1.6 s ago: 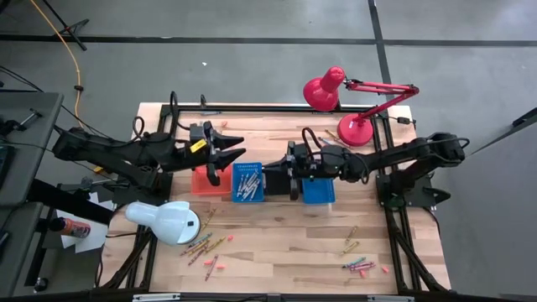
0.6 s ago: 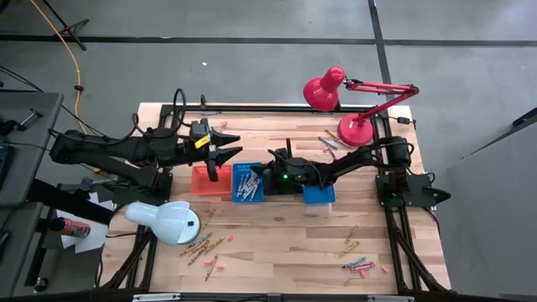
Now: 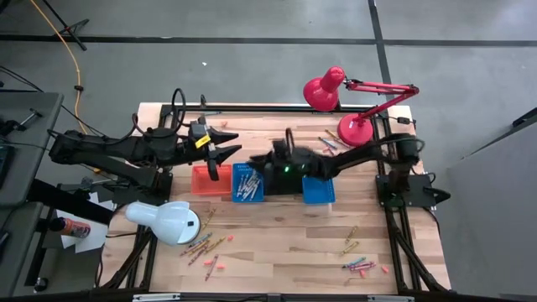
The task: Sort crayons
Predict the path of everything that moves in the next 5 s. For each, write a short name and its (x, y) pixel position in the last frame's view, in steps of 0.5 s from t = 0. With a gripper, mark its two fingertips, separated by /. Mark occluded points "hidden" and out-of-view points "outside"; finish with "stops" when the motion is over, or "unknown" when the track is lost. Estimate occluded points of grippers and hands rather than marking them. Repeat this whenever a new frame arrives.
yellow crayon: (221, 132) hidden hidden hidden hidden hidden hidden (237, 128) (240, 140) (243, 152) hidden
robot's left gripper: (239, 134)/(242, 143) (237, 123)/(241, 131) (236, 125)/(240, 133) (213, 121)/(219, 123) (215, 137)/(221, 139) (217, 140)/(221, 141) (225, 140)/(225, 140) (237, 126)/(238, 126) (239, 141)/(239, 141) (245, 153)/(245, 154) (251, 183)/(254, 188)
robot's right gripper: (248, 160)/(251, 155) (276, 138)/(280, 130) (277, 142)/(281, 134) (277, 142)/(281, 135) (277, 146)/(281, 140) (277, 148)/(281, 141) (277, 148)/(281, 142) (277, 148)/(282, 141) (277, 149)/(281, 141) (285, 148)/(289, 141) (286, 151)/(291, 143)

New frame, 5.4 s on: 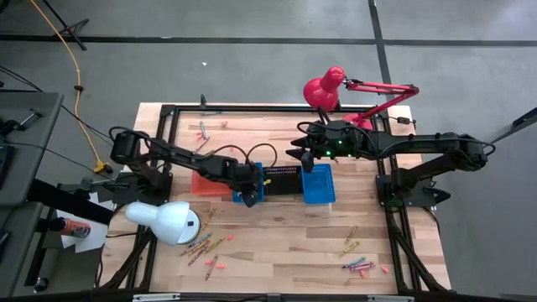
yellow crayon: hidden hidden hidden (257, 154) (273, 158) hidden hidden (286, 186) stops
robot's left gripper: (251, 187)/(254, 192) (252, 187)/(253, 187) (253, 179)/(253, 179) (258, 151)/(258, 151) (270, 152)/(270, 152) (295, 168)/(295, 169) (289, 173)/(290, 177) (270, 137)/(273, 144) (243, 119)/(246, 127) (243, 125)/(247, 133) (243, 125)/(246, 132)
robot's right gripper: (287, 151)/(291, 144) (287, 151)/(291, 144) (287, 151)/(291, 143) (282, 150)/(284, 141) (296, 147)/(296, 138) (301, 148)/(302, 138) (301, 148)/(302, 138) (310, 166)/(312, 157) (342, 201)/(353, 199) (350, 234)/(362, 235) (345, 234)/(357, 236)

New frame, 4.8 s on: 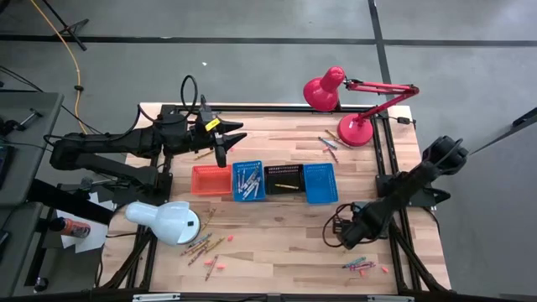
yellow crayon: hidden hidden hidden hidden hidden hidden (286, 169) (283, 174) (281, 181) stops
robot's left gripper: (243, 125)/(246, 133) (243, 125)/(246, 132) (243, 125)/(246, 132) (239, 121)/(242, 129) (233, 116)/(236, 124) (233, 116)/(236, 124) (233, 117)/(236, 124) (233, 117)/(236, 124) (233, 117)/(236, 124) (233, 118)/(236, 125) (240, 125)/(244, 130)
robot's right gripper: (349, 234)/(360, 236) (346, 232)/(357, 234) (354, 231)/(355, 231) (351, 220)/(351, 220) (308, 192)/(308, 192) (285, 167)/(285, 167) (286, 163)/(286, 163) (285, 178)/(285, 178) (285, 179)/(286, 175) (282, 164)/(284, 156) (297, 153)/(299, 145)

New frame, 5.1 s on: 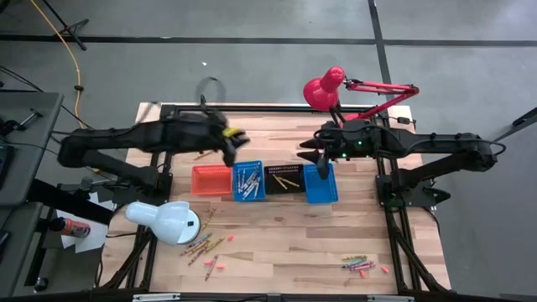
yellow crayon: (209, 218) (209, 218) (209, 218) (209, 218) (209, 217) (212, 218) (242, 203) (280, 177) (287, 172) stops
robot's left gripper: (247, 135)/(250, 140) (226, 192)/(229, 197) (219, 208)/(224, 212) (210, 212)/(214, 216) (211, 215)/(214, 217) (214, 214)/(214, 214) (240, 206)/(240, 206) (277, 162)/(277, 162) (276, 158)/(276, 158) (269, 162)/(269, 162) (269, 159)/(269, 159)
robot's right gripper: (299, 154)/(301, 146) (305, 156)/(308, 149) (313, 167)/(314, 158) (313, 167)/(315, 159) (313, 167)/(315, 159) (313, 166)/(315, 158) (312, 164)/(315, 156) (307, 165)/(308, 156) (309, 163)/(309, 154) (309, 164)/(309, 156) (335, 219)/(338, 212)

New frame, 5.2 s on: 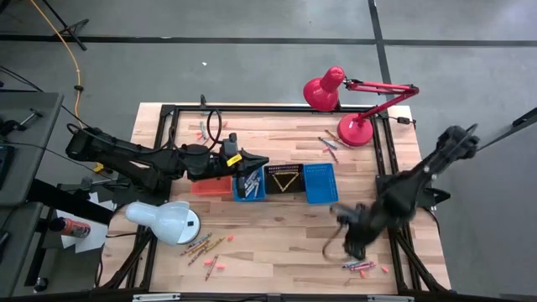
yellow crayon: (354, 258) hidden hidden hidden hidden hidden hidden hidden hidden (297, 180) (289, 167)
robot's left gripper: (269, 159)/(269, 159) (268, 156)/(268, 156) (268, 157)/(268, 157) (268, 156)/(268, 156) (268, 155)/(268, 156) (267, 153)/(267, 153) (266, 152)/(266, 153) (248, 142)/(248, 142) stops
robot's right gripper: (344, 248)/(347, 240) (347, 265)/(348, 255) (348, 265)/(350, 256) (347, 259)/(349, 250) (346, 251)/(346, 249) (347, 251)/(347, 251) (337, 244)/(337, 244) (308, 229)/(308, 229) (279, 219)/(279, 219) (295, 176)/(295, 176) (289, 160)/(289, 160)

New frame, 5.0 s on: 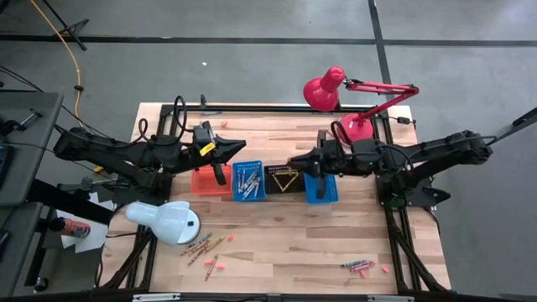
yellow crayon: (289, 167) (289, 167) hidden hidden (280, 174) stops
robot's left gripper: (246, 142)/(246, 142) (246, 142)/(246, 142) (246, 142)/(246, 142) (246, 142)/(246, 142) (246, 142)/(246, 142) (246, 142)/(246, 142) (253, 167)/(253, 167) (262, 162)/(262, 162) (265, 157)/(265, 157) (271, 190)/(271, 190) (234, 221)/(234, 221)
robot's right gripper: (289, 160)/(289, 160) (289, 160)/(289, 160) (280, 170)/(280, 170) (280, 170)/(280, 170) (279, 172)/(282, 168) (298, 169)/(301, 160) (302, 172)/(303, 161) (302, 170)/(303, 160) (302, 169)/(303, 159) (307, 166)/(307, 166) (308, 169)/(308, 168)

